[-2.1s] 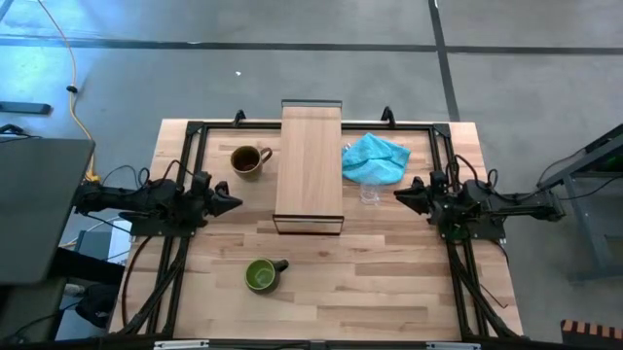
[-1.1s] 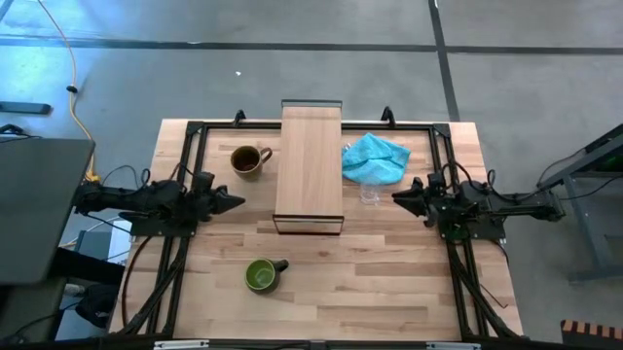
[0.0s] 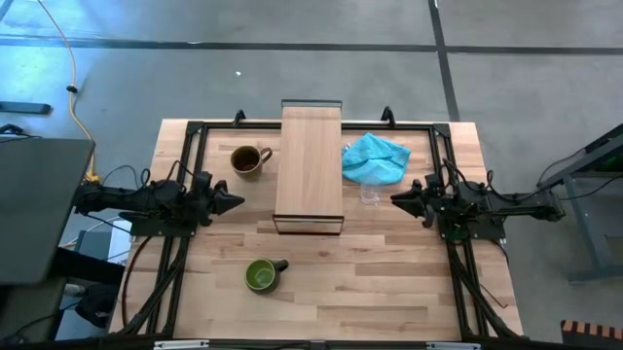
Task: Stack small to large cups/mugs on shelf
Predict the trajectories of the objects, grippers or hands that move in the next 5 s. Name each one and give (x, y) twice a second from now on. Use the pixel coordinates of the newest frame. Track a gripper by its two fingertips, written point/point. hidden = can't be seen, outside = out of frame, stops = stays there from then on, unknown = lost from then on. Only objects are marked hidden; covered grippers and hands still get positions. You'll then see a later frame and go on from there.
robot's left gripper: (245, 201)/(245, 201) (230, 196)/(230, 196) (224, 174)/(224, 174) (237, 167)/(237, 167) (233, 160)/(233, 160) (231, 150)/(231, 150) (231, 156)/(231, 156) (228, 150)/(232, 152) (227, 145)/(235, 148) (232, 151)/(240, 153) (232, 151)/(239, 154)

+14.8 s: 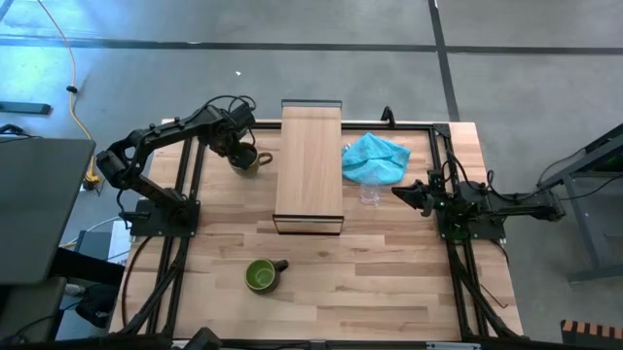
brown ceramic mug: (247, 160) (248, 161) (249, 161) (248, 160) (244, 156) (241, 149) (241, 136) (247, 120) (264, 113) (279, 112) (291, 110)
robot's left gripper: (227, 154)/(236, 160) (228, 154)/(234, 157) (234, 152)/(235, 153) (235, 153)/(236, 153) (228, 151)/(228, 151) (227, 148)/(228, 148) (225, 135)/(226, 135) (229, 114)/(229, 114) (250, 103)/(251, 104) (262, 106)/(263, 106) (276, 104)/(276, 104)

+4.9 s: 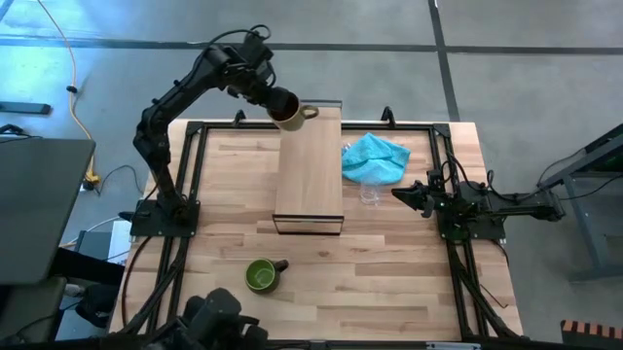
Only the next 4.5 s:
brown ceramic mug: (289, 111) (300, 107) (311, 103) (307, 111) (307, 111) (307, 112) (307, 113) stops
robot's left gripper: (272, 104)/(273, 104) (283, 100)/(284, 101) (294, 98)/(294, 98) (290, 103)/(290, 103) (289, 102)/(290, 102) (289, 104)/(290, 104) (289, 105)/(290, 105) stops

